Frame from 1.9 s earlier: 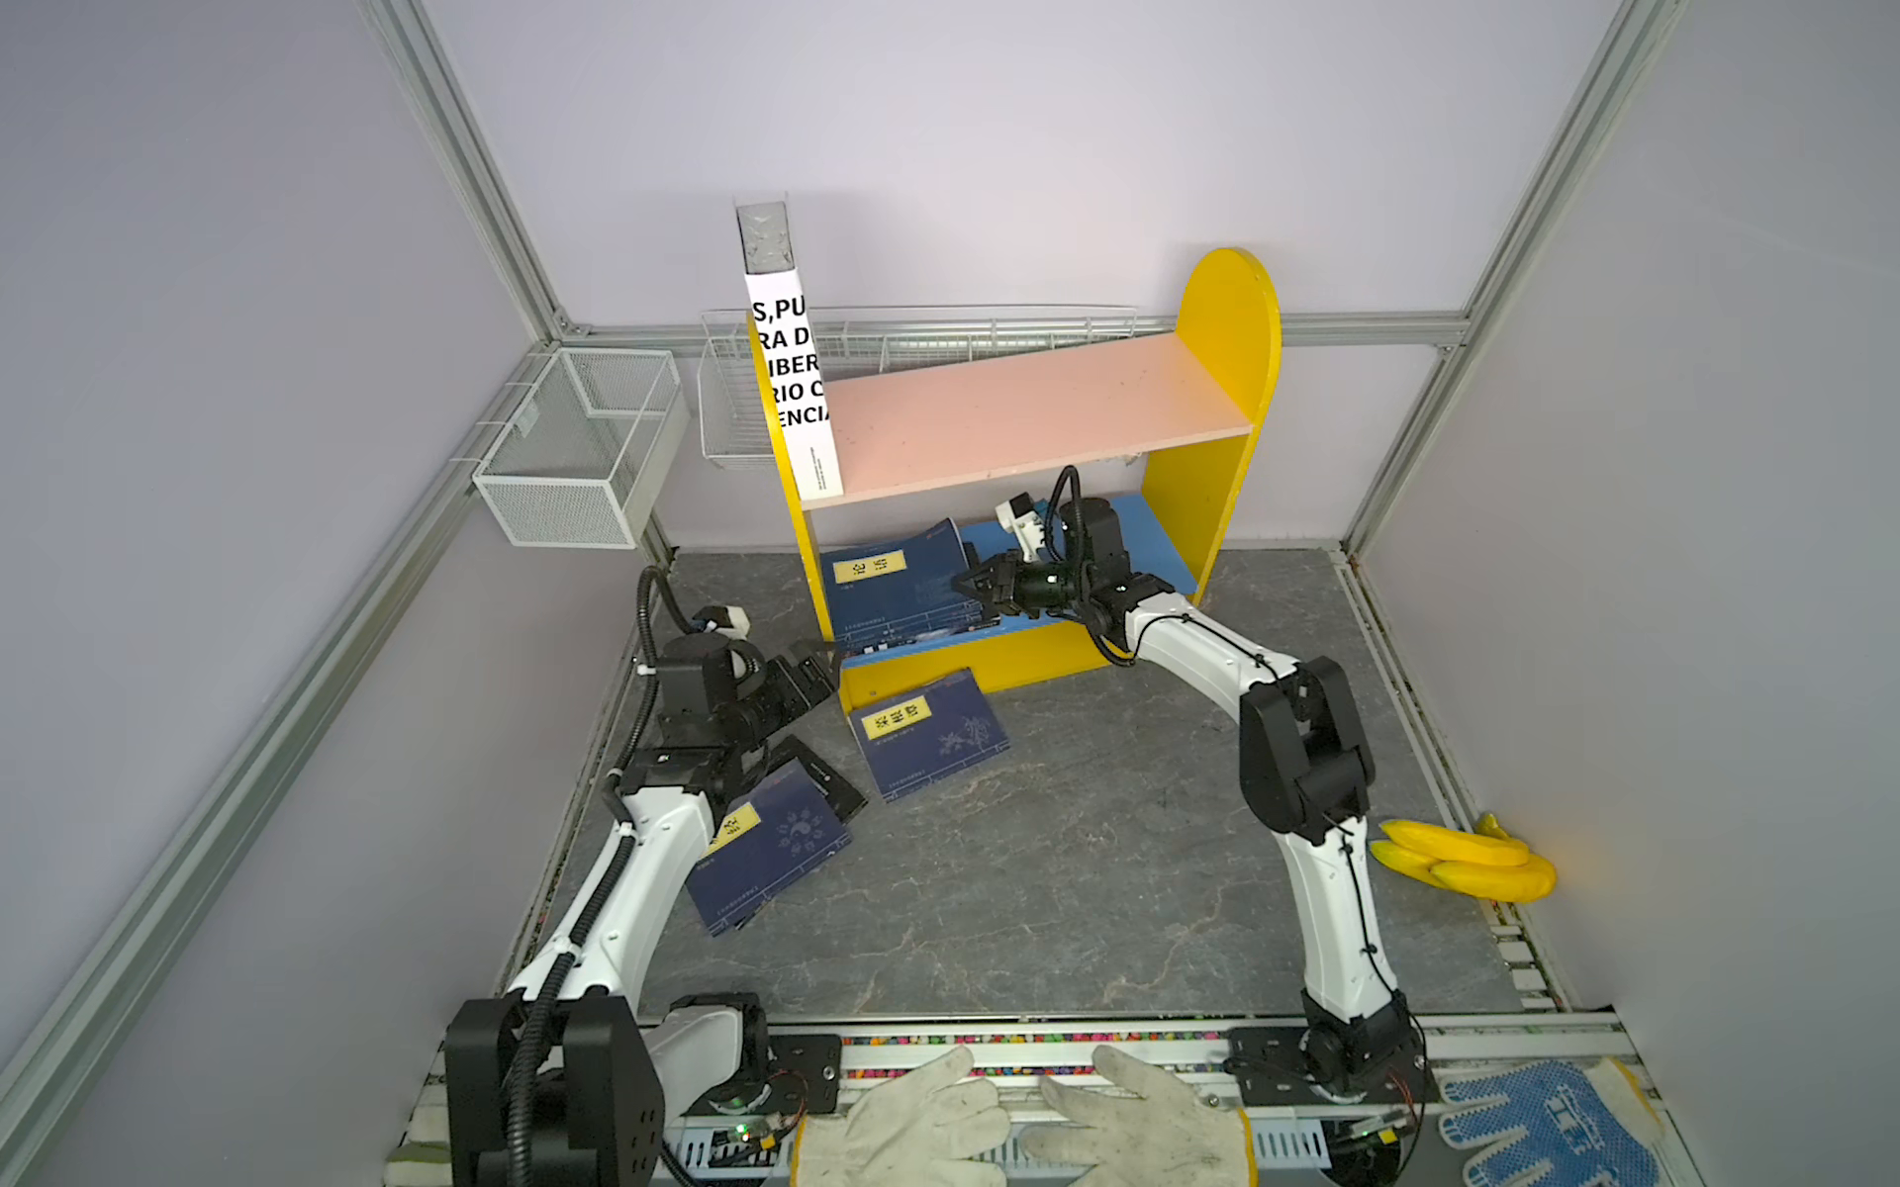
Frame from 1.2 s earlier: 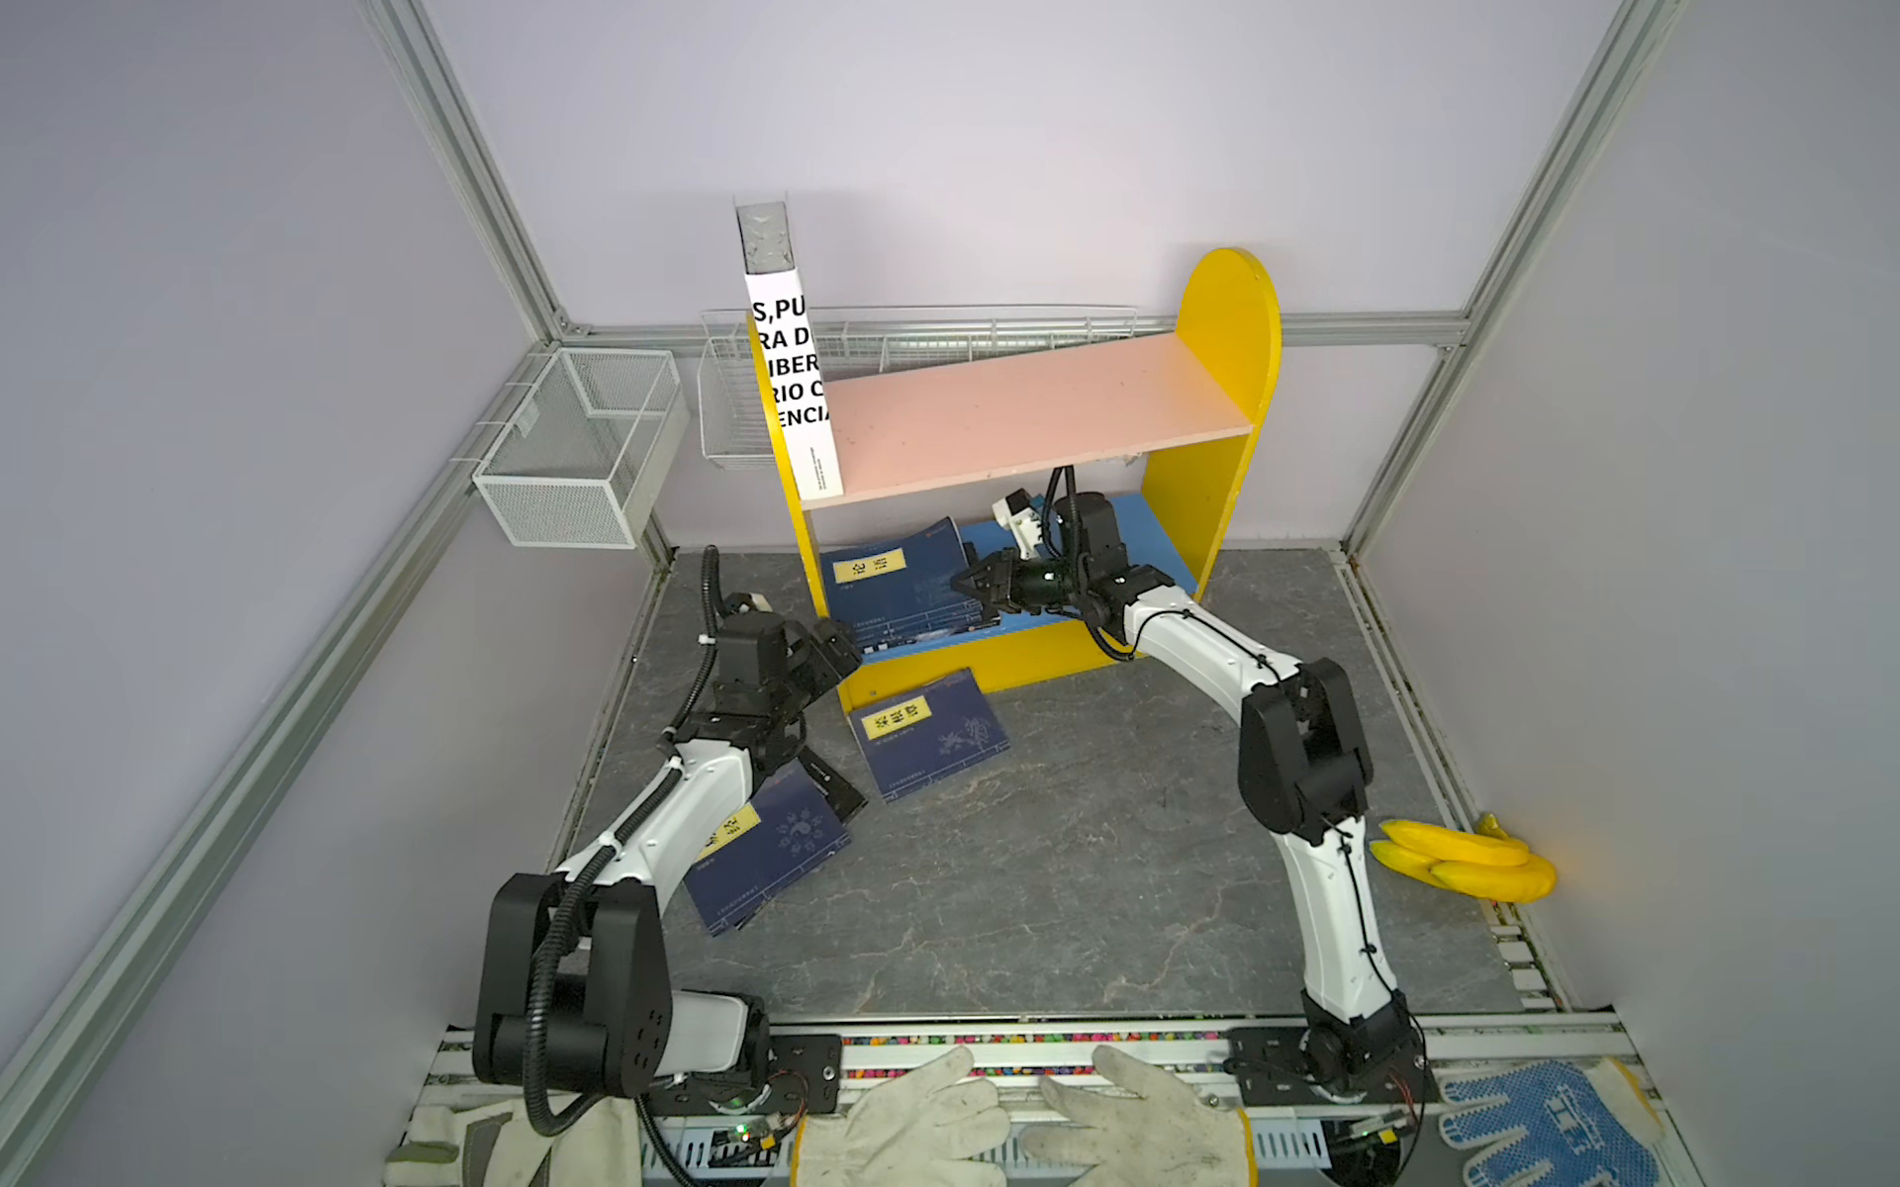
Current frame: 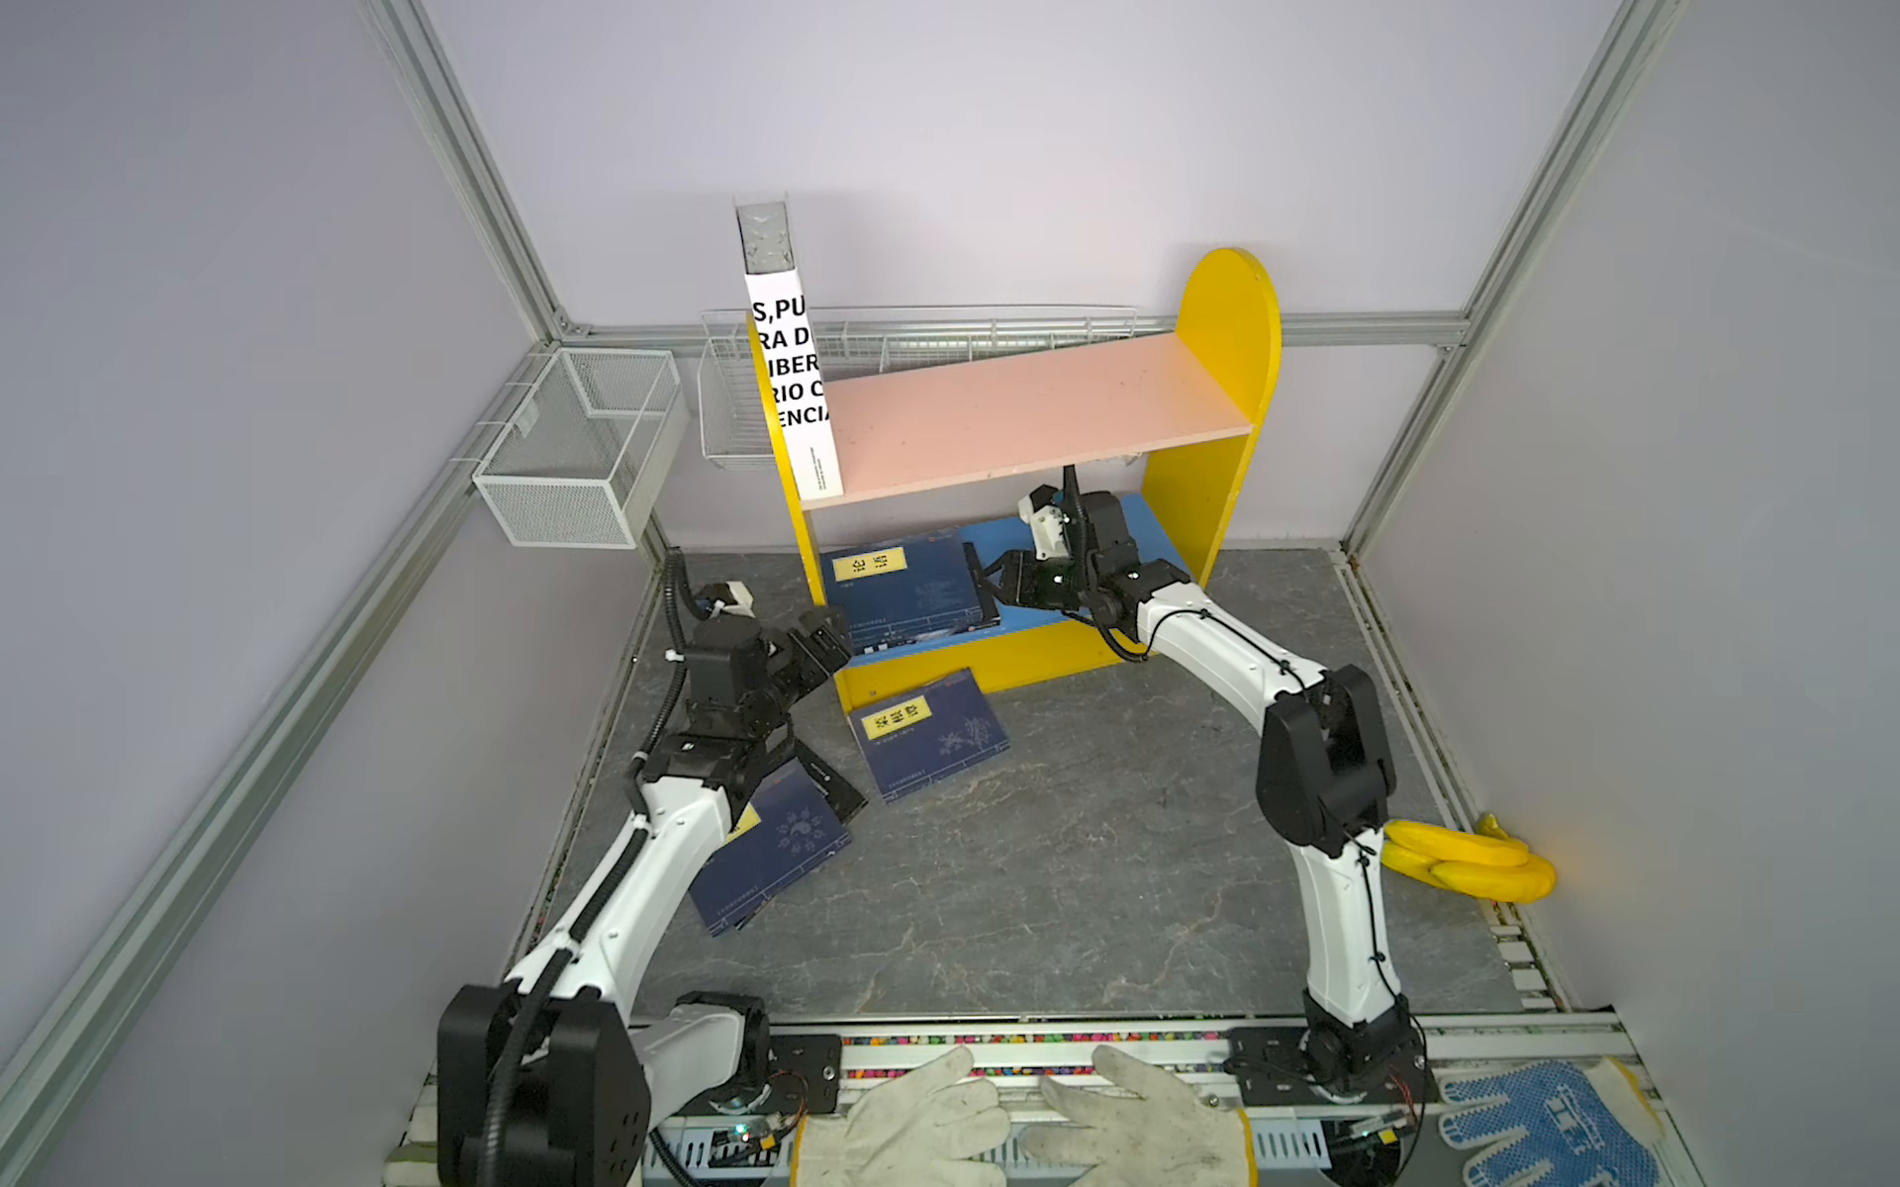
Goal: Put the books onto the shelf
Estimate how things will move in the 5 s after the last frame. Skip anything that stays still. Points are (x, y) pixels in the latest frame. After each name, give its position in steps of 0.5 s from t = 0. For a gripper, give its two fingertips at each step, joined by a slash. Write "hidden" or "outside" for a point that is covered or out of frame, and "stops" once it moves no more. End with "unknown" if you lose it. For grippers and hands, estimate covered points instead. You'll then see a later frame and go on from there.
navy book with yellow label: (760, 846) (760, 846) (762, 843) (765, 838) (772, 826) (781, 810) (798, 798) (859, 784) (938, 765) stops
black book with orange title: (775, 819) (775, 819) (775, 819) (775, 819) (775, 817) (781, 813) (800, 812) (863, 802) (939, 790) stops
robot's left gripper: (788, 654)/(841, 614) (720, 774)/(779, 718) (663, 900)/(706, 819) (688, 923)/(723, 842) (710, 901)/(742, 824) (722, 875)/(751, 803) (751, 874)/(781, 805) (822, 858)/(863, 800) (862, 776)/(904, 728) (842, 787)/(892, 740) (845, 782)/(896, 737)
robot's right gripper: (980, 576)/(1000, 579) (997, 604)/(1023, 607) (879, 747)/(915, 738) (817, 775)/(857, 757) (815, 804)/(851, 787) (834, 799)/(867, 787) (820, 769)/(852, 754) (909, 776)/(941, 766) (993, 837)/(1029, 827) (993, 795)/(1035, 783) (971, 795)/(1009, 786)

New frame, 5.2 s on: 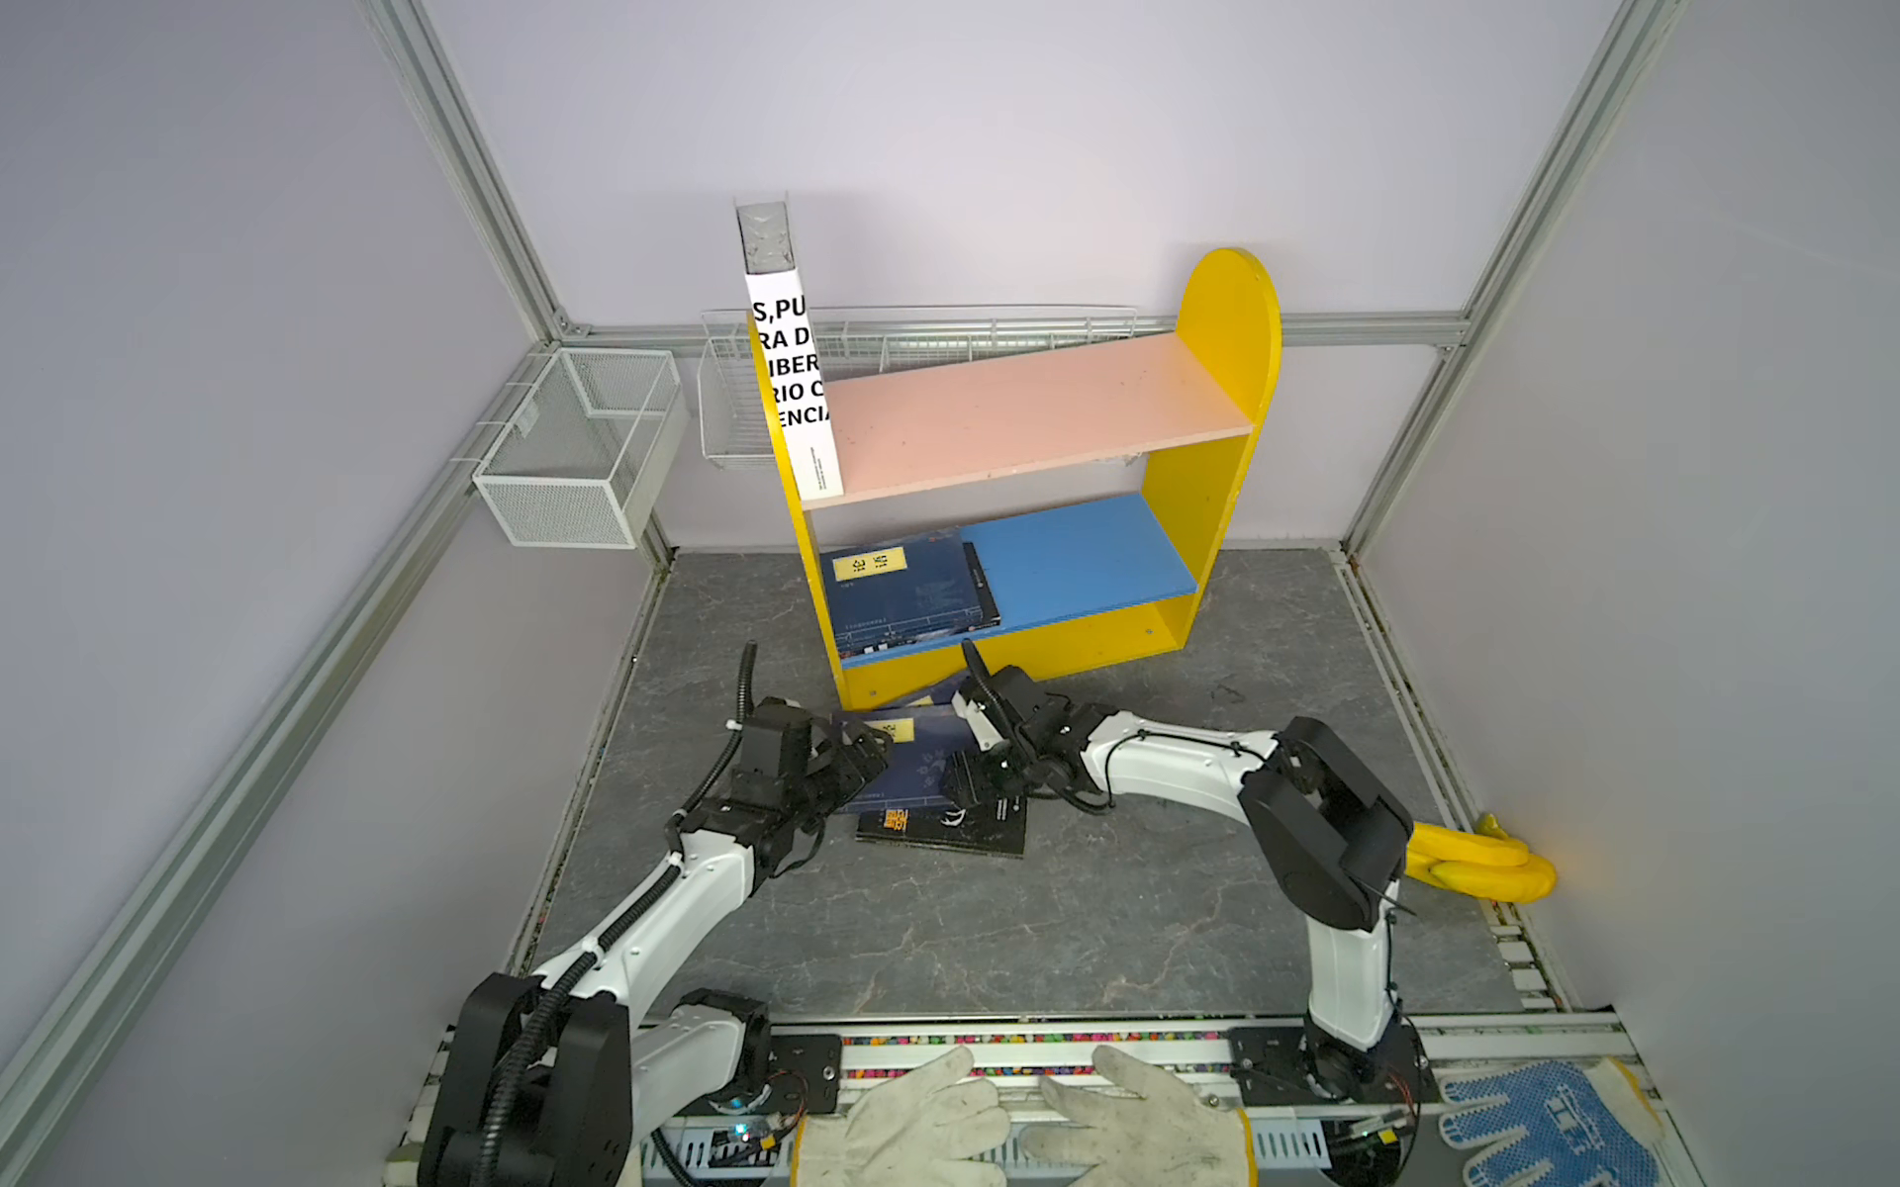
navy book with yellow label: (914, 760) (853, 770) (818, 775) (811, 775) (798, 776) stops
black book with orange title: (947, 795) (947, 795) (947, 795) (947, 795) (947, 795) (944, 795) (949, 783) (956, 771) (968, 766) stops
robot's left gripper: (838, 787)/(887, 740) (766, 790)/(819, 736) (842, 795)/(894, 754) (916, 781)/(970, 748) (879, 791)/(942, 756) (857, 799)/(921, 766) (860, 800)/(925, 774) (885, 790)/(944, 768) (905, 787)/(955, 761) (907, 782)/(954, 749) (925, 765)/(947, 747)
robot's right gripper: (941, 789)/(976, 780) (864, 813)/(896, 798) (970, 773)/(1007, 766) (1009, 788)/(1056, 788) (994, 788)/(1029, 792) (997, 787)/(1026, 791) (1001, 775)/(1023, 776) (1008, 746)/(1028, 746) stops

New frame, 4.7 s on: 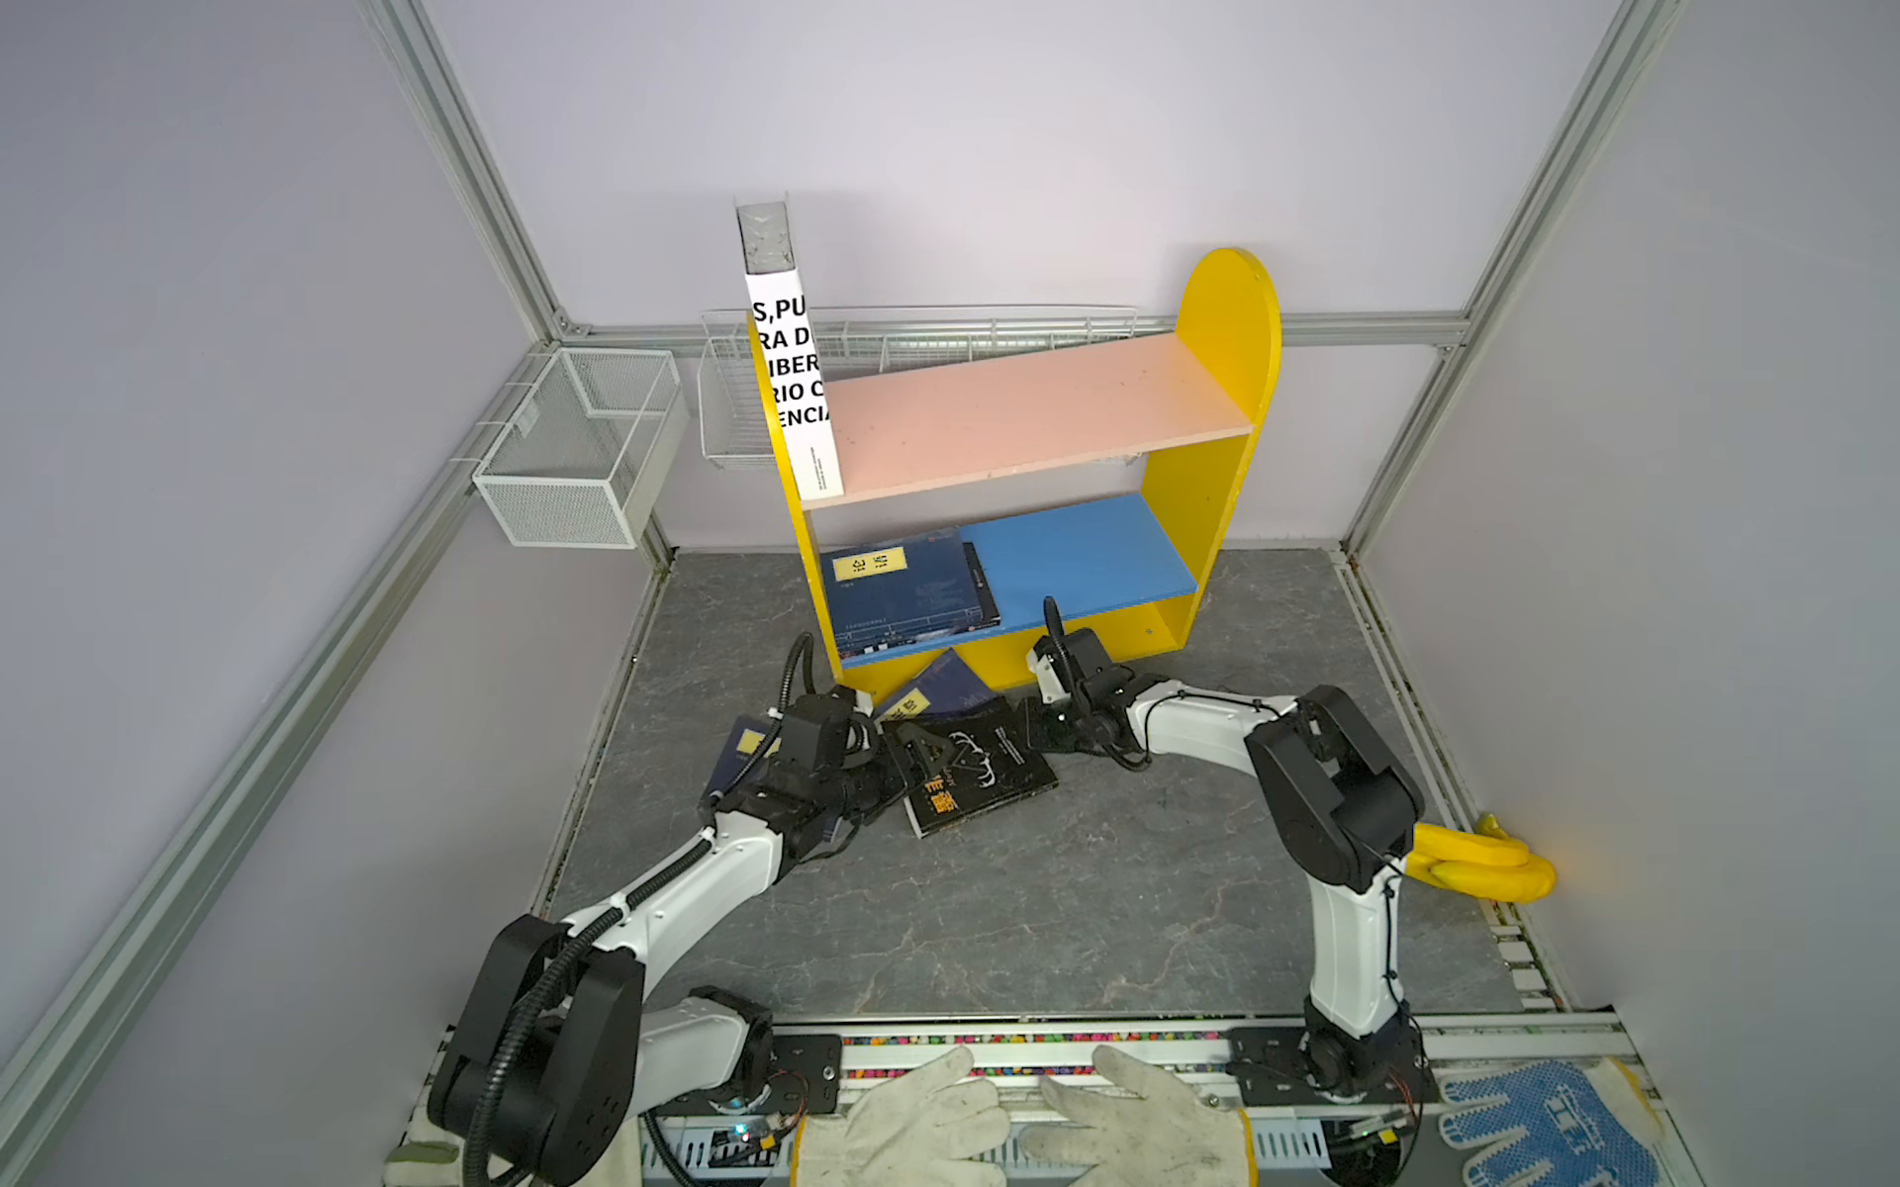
black book with orange title: (974, 763) (968, 751) (1001, 700) (1035, 650) (1069, 599) (1078, 576) (1078, 576) (1075, 565) (1099, 567) (1111, 567) (1116, 564)
robot's left gripper: (910, 781)/(951, 749) (932, 760)/(940, 753) (938, 776)/(945, 771) (981, 659)/(988, 655) (1023, 612)/(1028, 607) (1034, 594)/(1038, 589) (1038, 593)/(1042, 588) (1035, 586)/(1039, 581) (996, 606)/(1027, 578) (939, 629)/(982, 605) (915, 640)/(962, 616)
robot's right gripper: (1006, 736)/(1025, 737) (1006, 735)/(1024, 737) (1024, 715)/(1059, 725) (1120, 654)/(1153, 682) (1126, 648)/(1144, 678) (1108, 627)/(1118, 653) (1093, 611)/(1098, 631) (1094, 591)/(1094, 598) (1113, 588)/(1114, 594) (1123, 584)/(1124, 591) (1125, 578)/(1126, 588)

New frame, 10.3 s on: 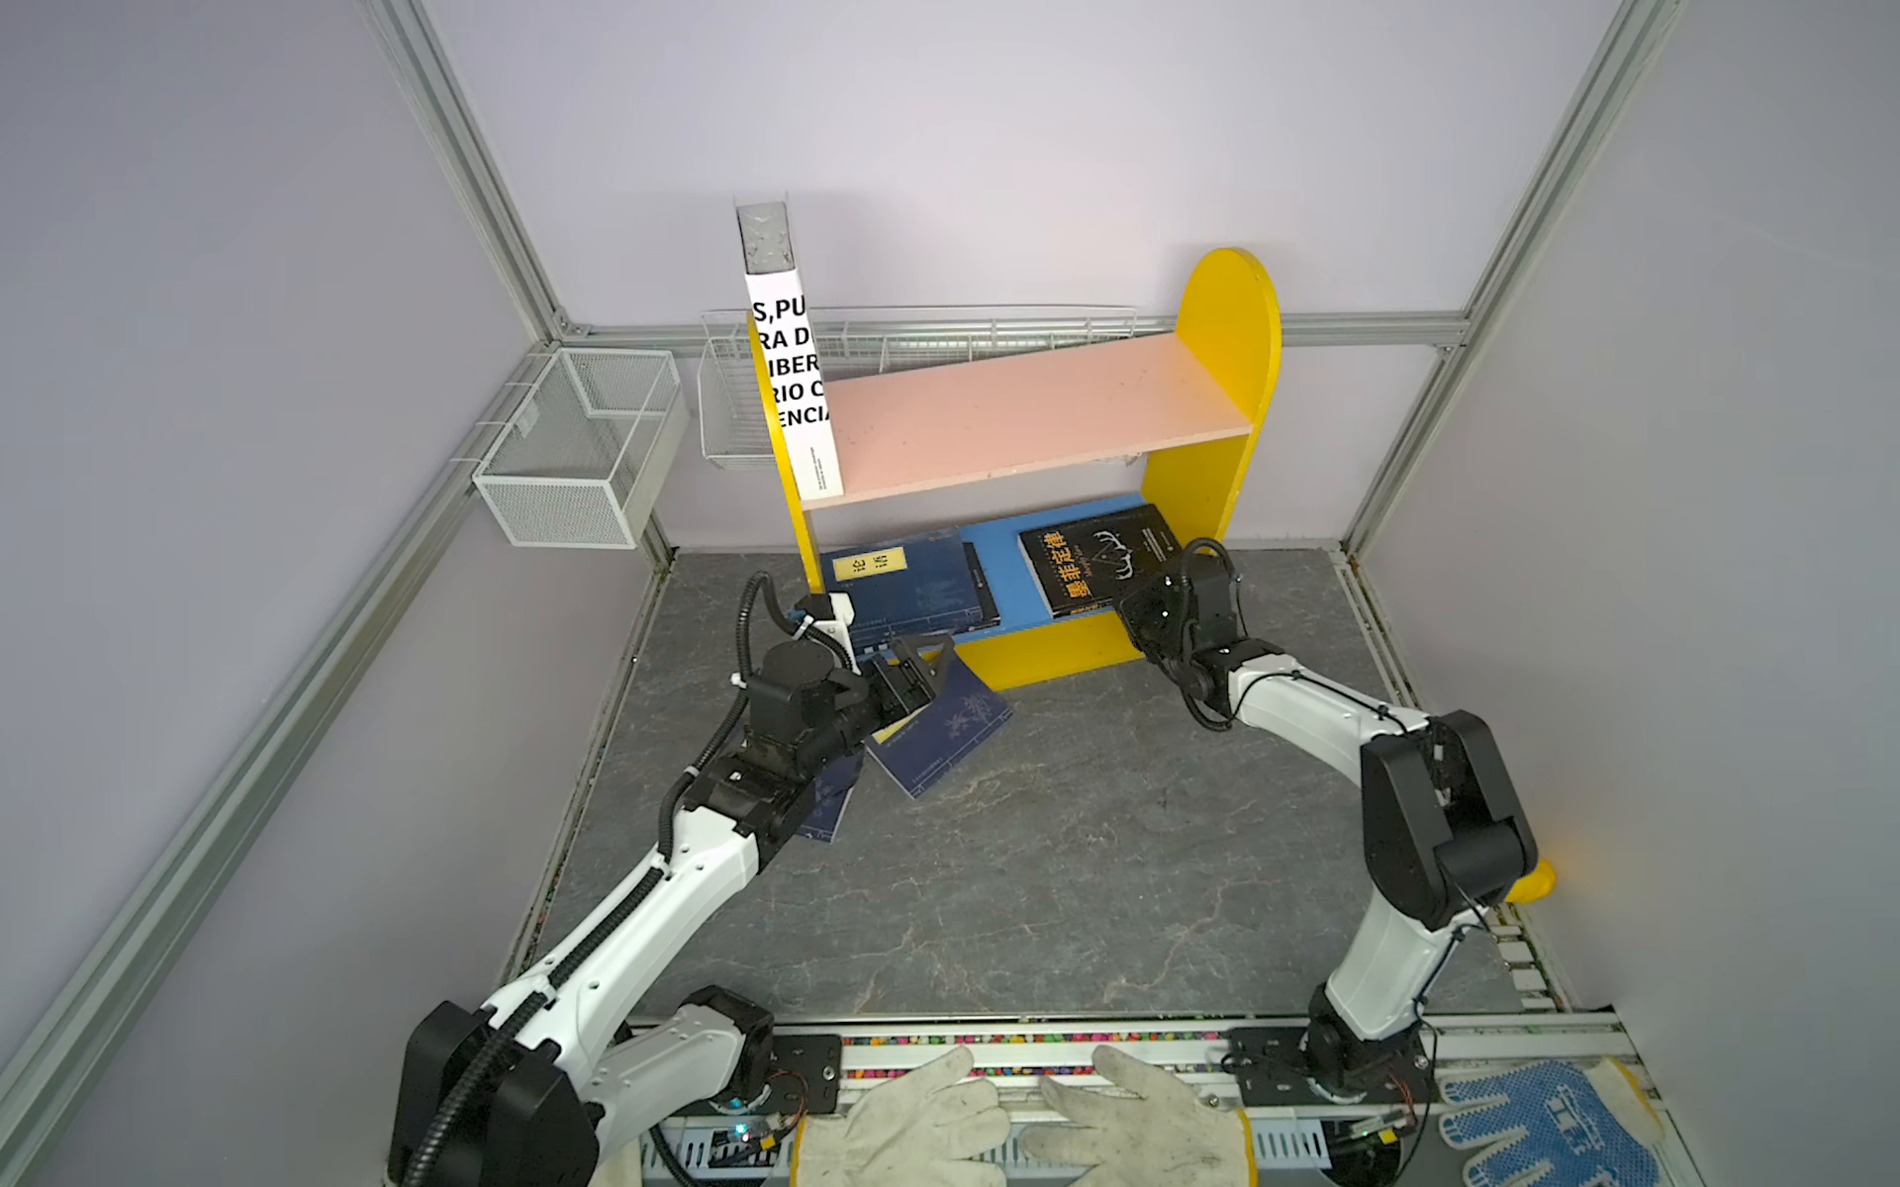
robot's left gripper: (902, 668)/(948, 642) (855, 738)/(915, 705) (787, 792)/(843, 742) (706, 784)/(749, 721) (718, 772)/(764, 717) (786, 757)/(826, 713) (858, 787)/(897, 743) (879, 769)/(912, 730) (895, 759)/(918, 733) (911, 746)/(927, 733) (913, 741)/(916, 739)
robot's right gripper: (1117, 586)/(1125, 603) (1110, 582)/(1141, 605) (1044, 703)/(1085, 713) (964, 710)/(1001, 718) (918, 726)/(950, 732) (976, 724)/(1010, 736) (1021, 696)/(1061, 705) (977, 708)/(1012, 708) (964, 721)/(995, 720) stops

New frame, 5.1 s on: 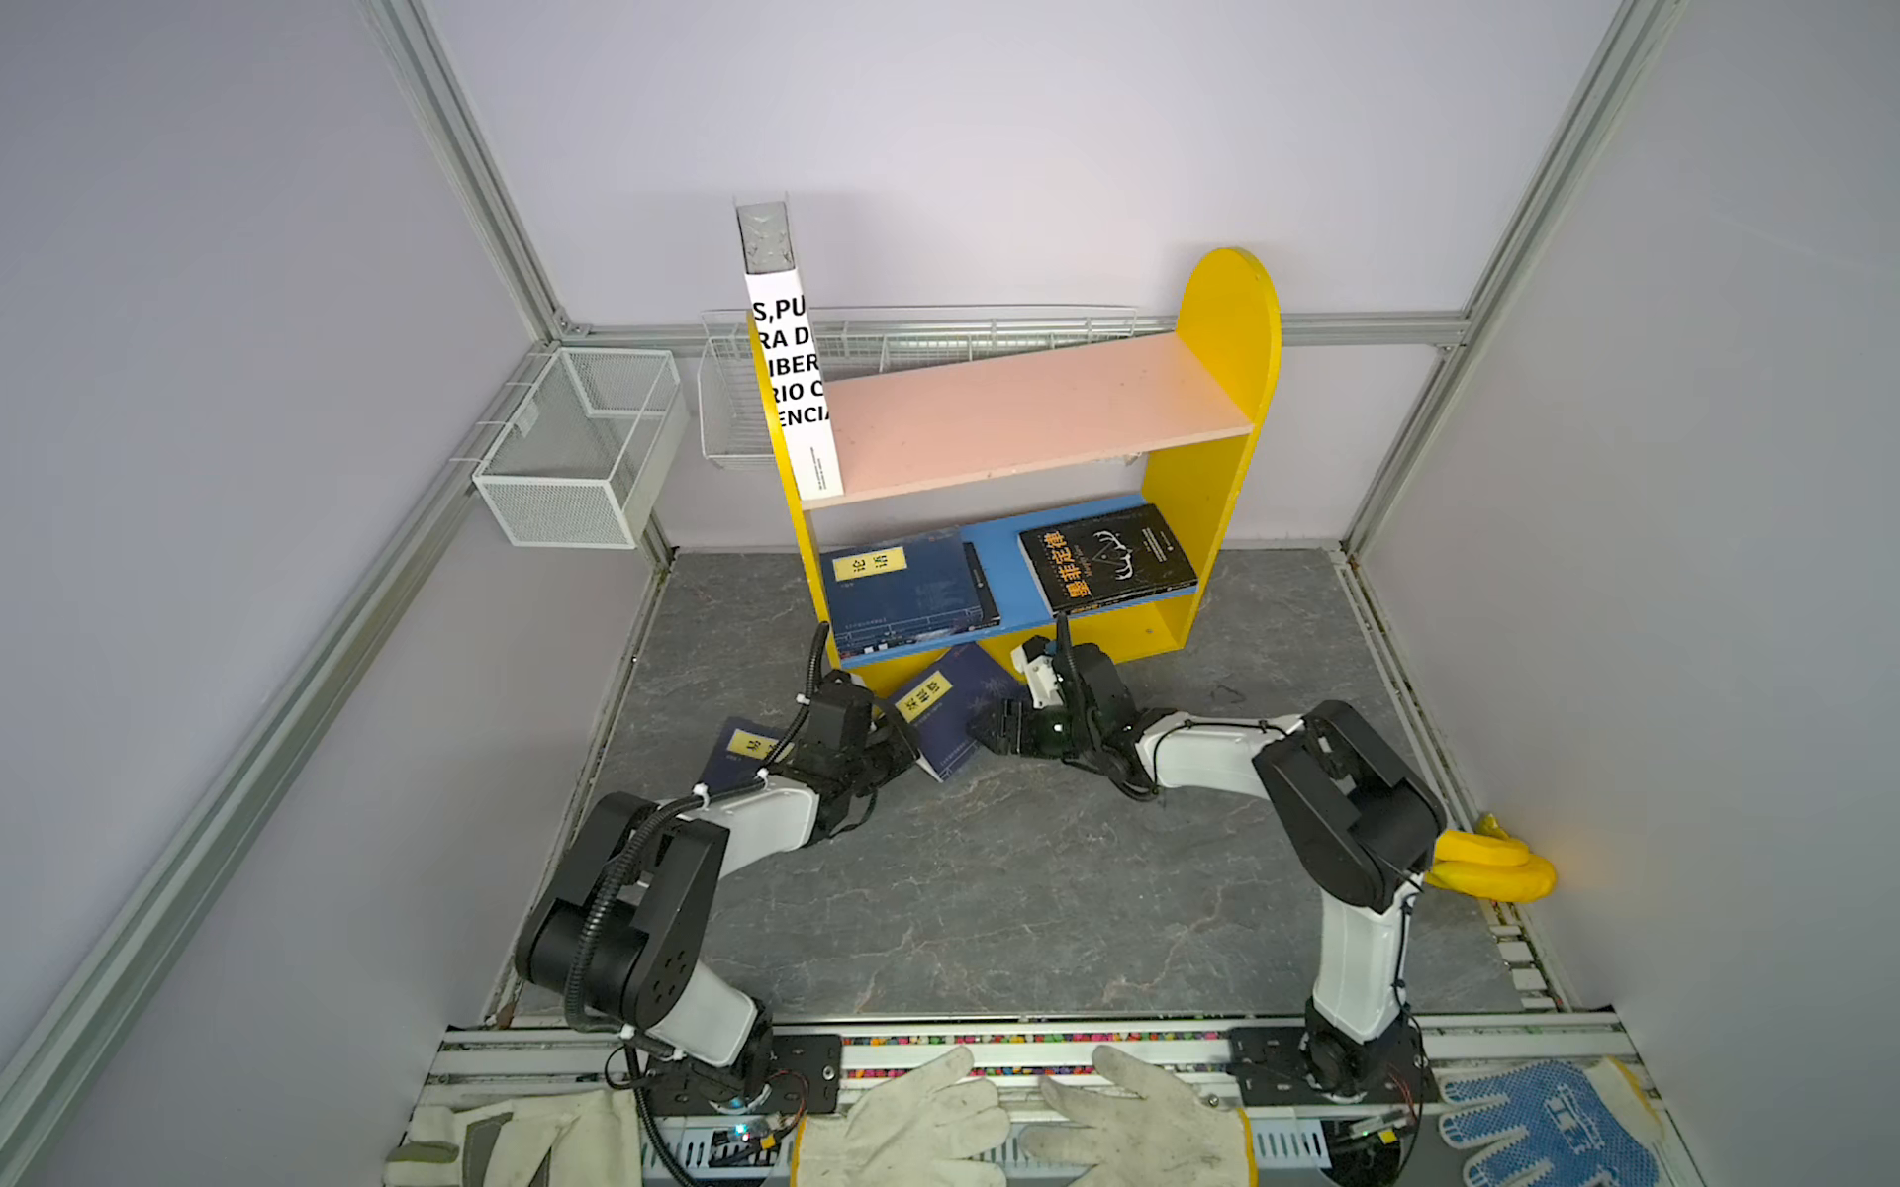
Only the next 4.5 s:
navy book with yellow label: (956, 712) (950, 700) (947, 697) (945, 701) (941, 702) (956, 707) (984, 709) stops
robot's left gripper: (914, 738)/(917, 736) (915, 723)/(918, 721) (915, 719)/(918, 717) (915, 727)/(918, 725) (915, 728)/(918, 726) (904, 753)/(926, 733) (926, 791)/(956, 754) (980, 778)/(991, 731) (974, 753)/(977, 724) (971, 743)/(971, 739)
robot's right gripper: (967, 727)/(998, 731) (982, 734)/(1006, 752) (970, 708)/(989, 727) (971, 706)/(980, 717) (965, 702)/(974, 714) (981, 713)/(984, 717) (1014, 712)/(1016, 716) stops

